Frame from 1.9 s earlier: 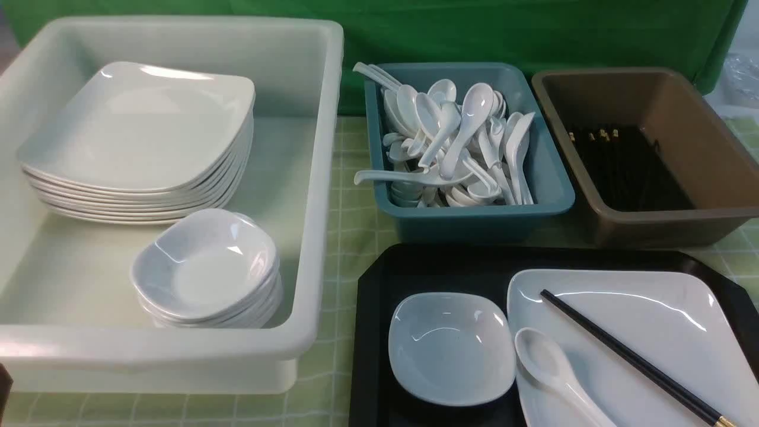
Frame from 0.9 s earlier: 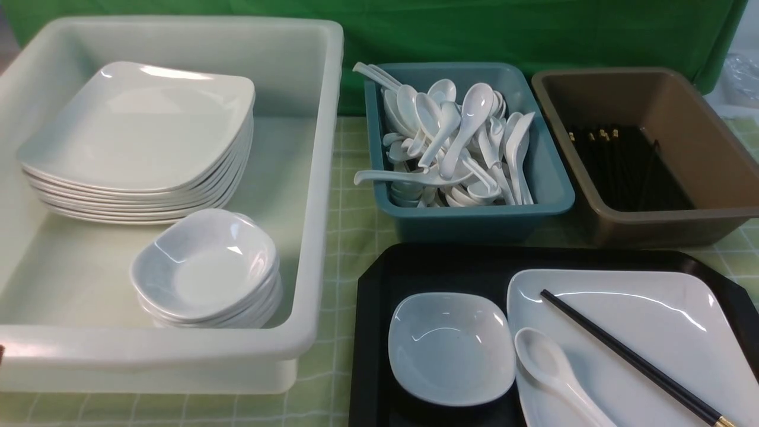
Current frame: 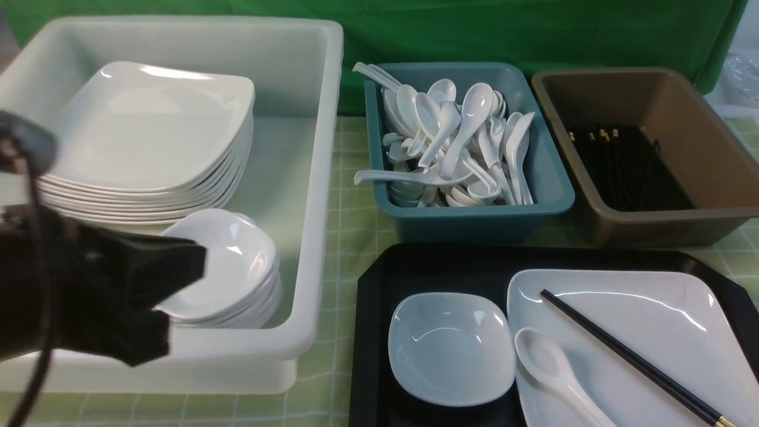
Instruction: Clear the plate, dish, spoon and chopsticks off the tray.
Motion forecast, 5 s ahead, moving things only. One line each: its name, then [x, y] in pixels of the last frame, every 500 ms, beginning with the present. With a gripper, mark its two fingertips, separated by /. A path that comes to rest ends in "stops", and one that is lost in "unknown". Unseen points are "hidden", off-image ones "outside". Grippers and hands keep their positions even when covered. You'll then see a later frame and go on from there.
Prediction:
black chopsticks with gold bands: [642, 361] [642, 361] [642, 361] [642, 361] [644, 358] [648, 270] [660, 140] [658, 170] [650, 173] stops
white soup spoon: [563, 377] [563, 377] [563, 377] [563, 377] [563, 377] [563, 377] [563, 377] [563, 377] [563, 377] [563, 377] [537, 279]
robot's left gripper: [208, 259]/[209, 260] [282, 264]/[283, 265] [270, 249]/[271, 250] [214, 303]/[215, 305] [214, 303]/[215, 305] [206, 249]/[207, 251] [160, 121]/[162, 122] [169, 156]/[171, 157] [174, 187]/[175, 188] [174, 189]/[175, 190] [172, 182]/[173, 184]
robot's right gripper: outside outside [705, 373]/[724, 362] [682, 396]/[714, 370] [668, 403]/[690, 383] [691, 388]/[699, 378] [664, 102]/[677, 103] [655, 125]/[693, 129] [597, 424]/[627, 397] [584, 423]/[604, 403] [573, 317]/[584, 310]

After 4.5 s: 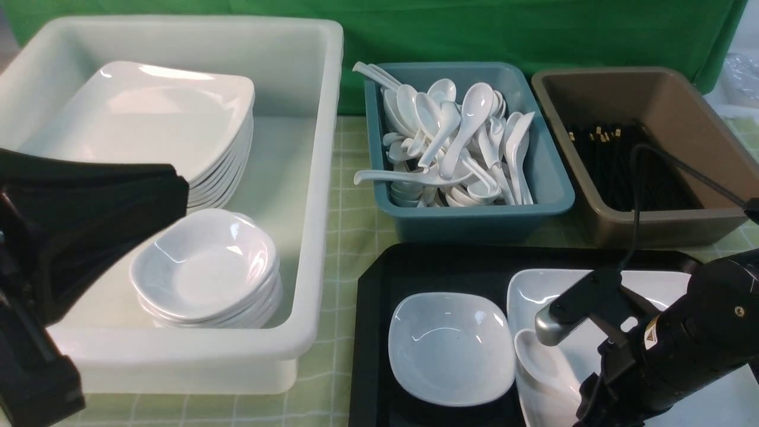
white soup spoon: [563, 377] [537, 279] [511, 181] [500, 141] stops
white square plate: [638, 359] [638, 359] [638, 359] [638, 359] [638, 359] [634, 353] [629, 345] [561, 262] [494, 179] [229, 59] [143, 84]
robot's left gripper: [174, 189]/[175, 190] [172, 182]/[173, 184] [167, 167]/[168, 168] [170, 178]/[172, 181] [176, 199]/[178, 201] [179, 212]/[181, 215] [181, 222]/[183, 225] [179, 217]/[181, 220] [66, 191]/[68, 193] outside outside
robot's right gripper: [584, 423]/[604, 403] [573, 317]/[584, 310] [491, 109]/[516, 107] [557, 250]/[591, 234] outside/[576, 422] outside outside [634, 359]/[640, 354] [536, 239]/[542, 232] [204, 61]/[206, 53] [172, 148]/[173, 142]

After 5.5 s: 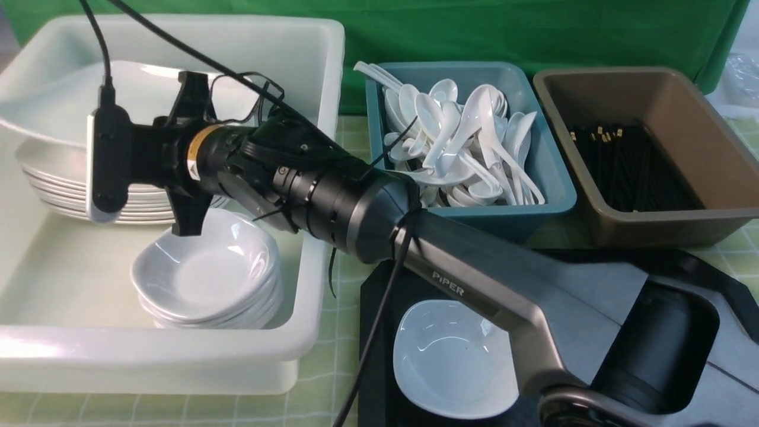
small white dish: [457, 358] [457, 358] [457, 358] [457, 358] [457, 354] [457, 334] [463, 201] [252, 189] [198, 239] [202, 259] [203, 261]
robot's left gripper: outside outside [35, 284]/[38, 286] [357, 334]/[358, 334] [506, 374]/[534, 413] [499, 375]/[510, 392] [546, 273]/[549, 277] [232, 237]/[235, 240] [227, 245]/[242, 269] [197, 200]/[243, 237] [140, 265]/[141, 266]
robot's right gripper: [157, 158]/[158, 140] [172, 179]/[182, 137] [379, 122]/[381, 119] [716, 328]/[719, 325] outside outside outside outside outside outside outside

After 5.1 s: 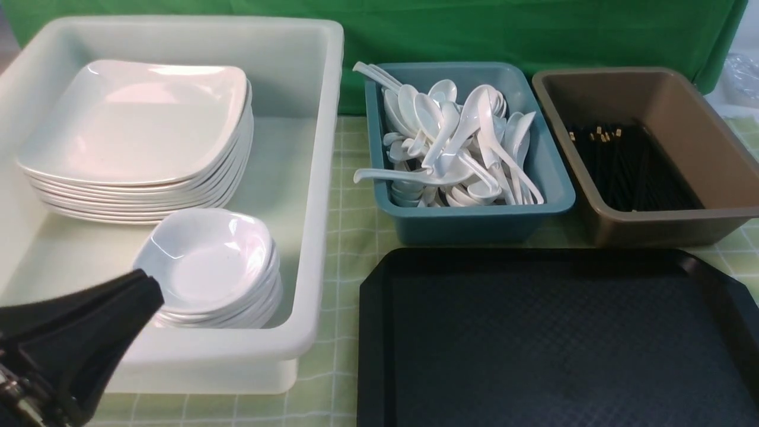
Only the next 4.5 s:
robot's left gripper: [153, 289]/[154, 290] [182, 375]/[183, 376] [186, 409]/[187, 410] [186, 409]/[187, 410] [186, 409]/[188, 410] [156, 378]/[158, 379] outside stops

